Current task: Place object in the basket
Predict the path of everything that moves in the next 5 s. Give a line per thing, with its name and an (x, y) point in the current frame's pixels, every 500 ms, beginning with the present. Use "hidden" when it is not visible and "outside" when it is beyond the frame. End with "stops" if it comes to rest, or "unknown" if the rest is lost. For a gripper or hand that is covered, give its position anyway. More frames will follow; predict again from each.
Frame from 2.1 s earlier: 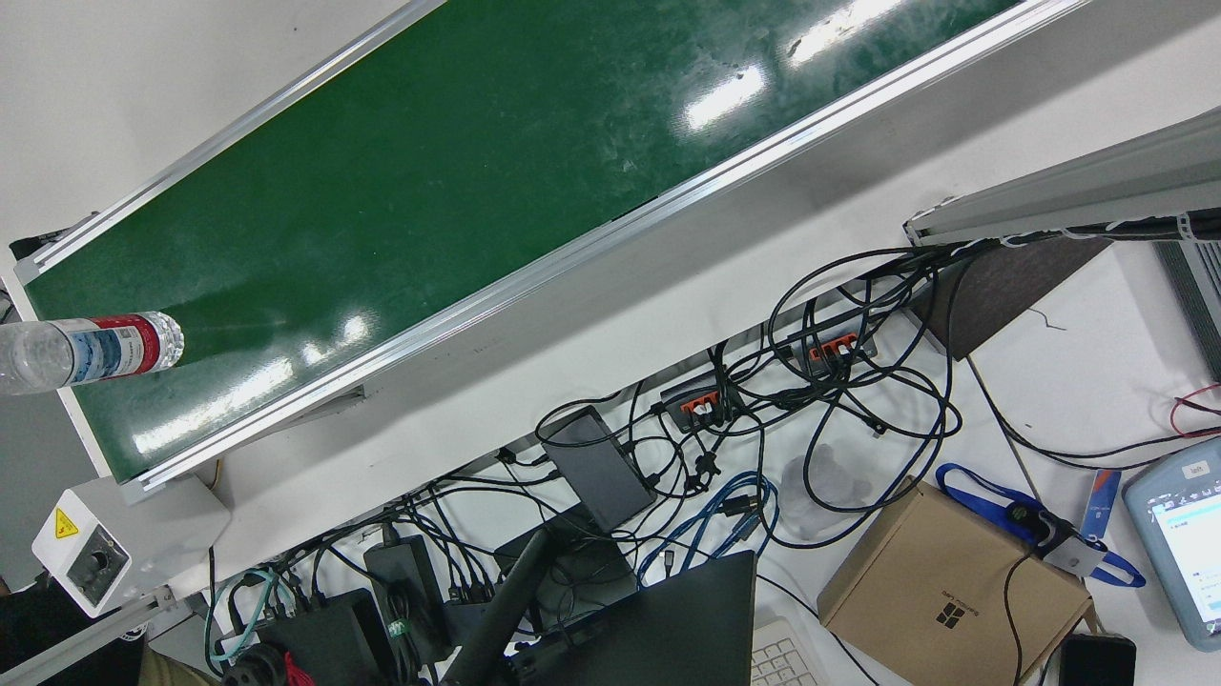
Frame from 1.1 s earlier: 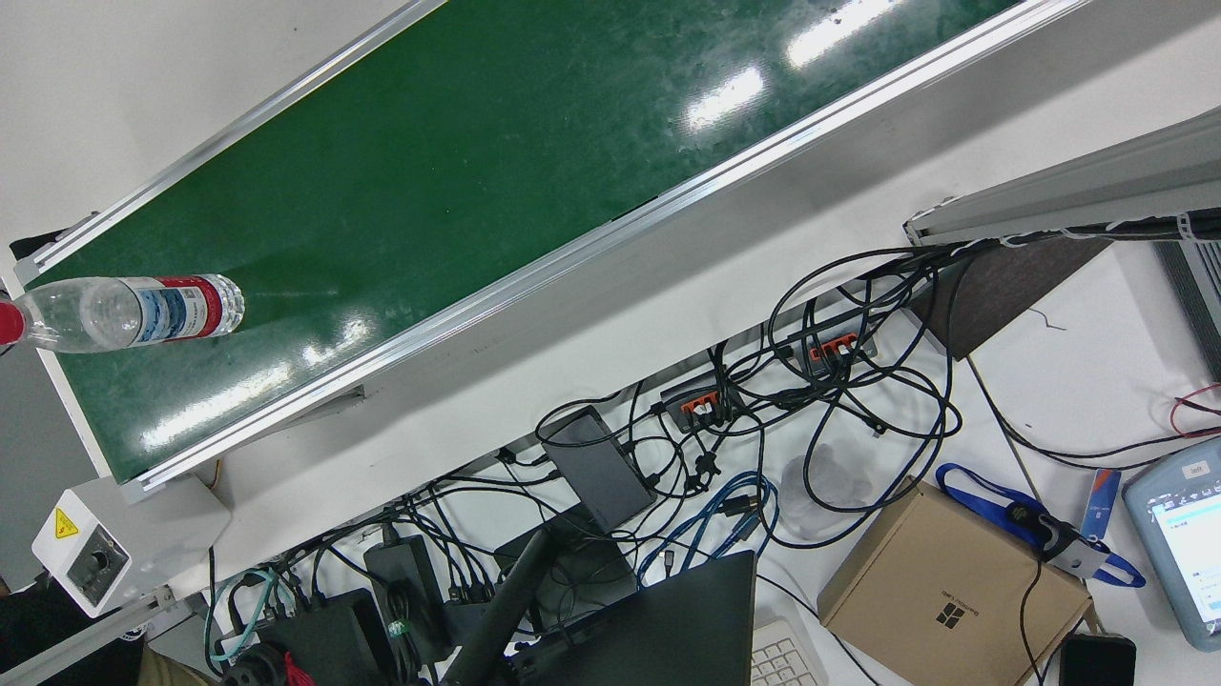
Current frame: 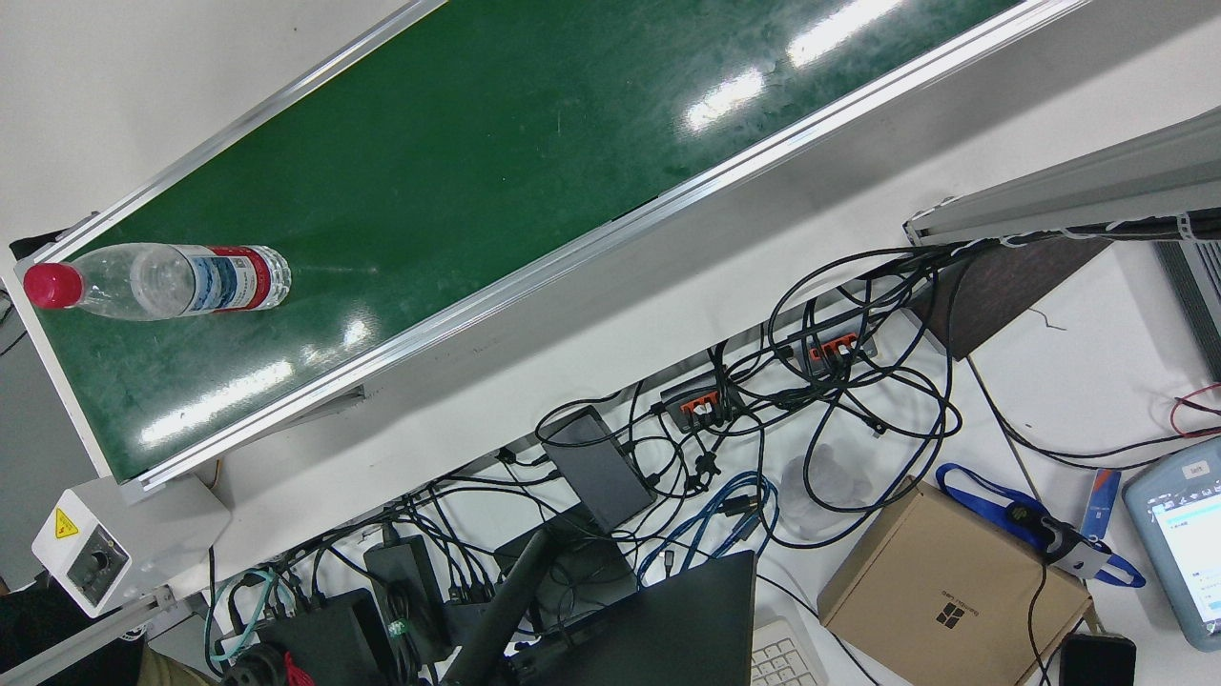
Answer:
clear water bottle with red cap: (166, 282) (191, 265) (220, 246) (240, 232) (265, 216) (297, 197) (327, 179) (354, 162) (380, 146) (416, 124) (466, 93)

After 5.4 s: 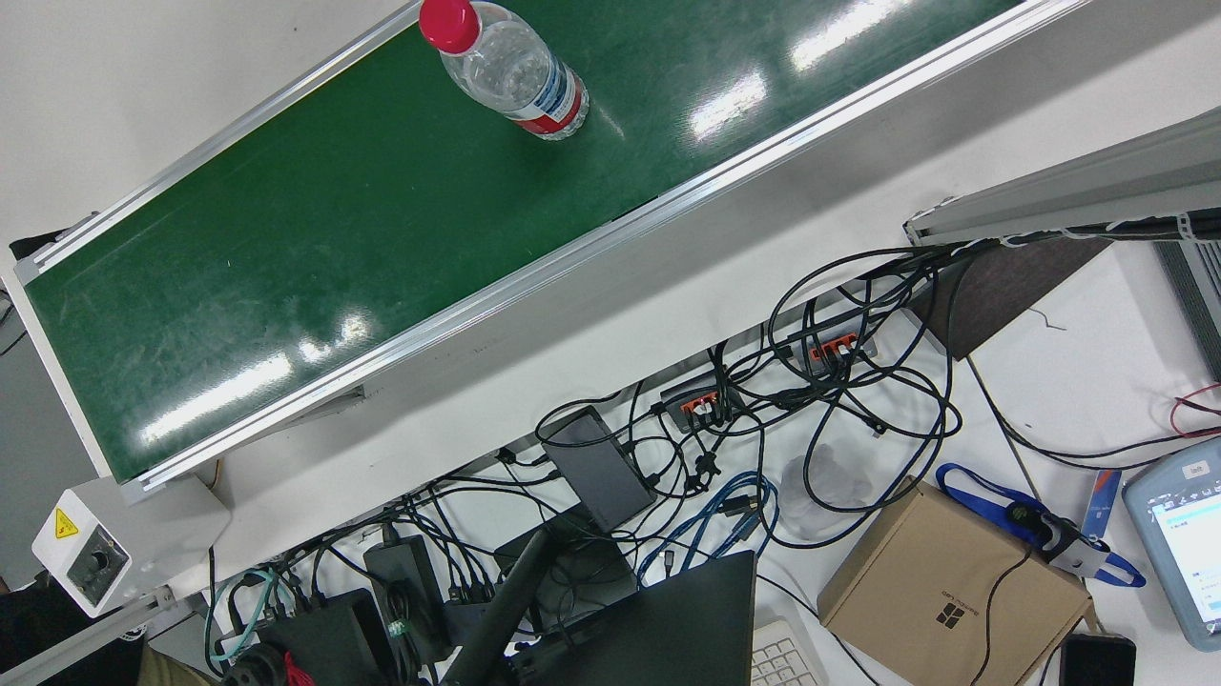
clear water bottle with red cap: (507, 67) (546, 43) (585, 19) (626, 8) (666, 0) (703, 0) (740, 0) hidden hidden hidden hidden

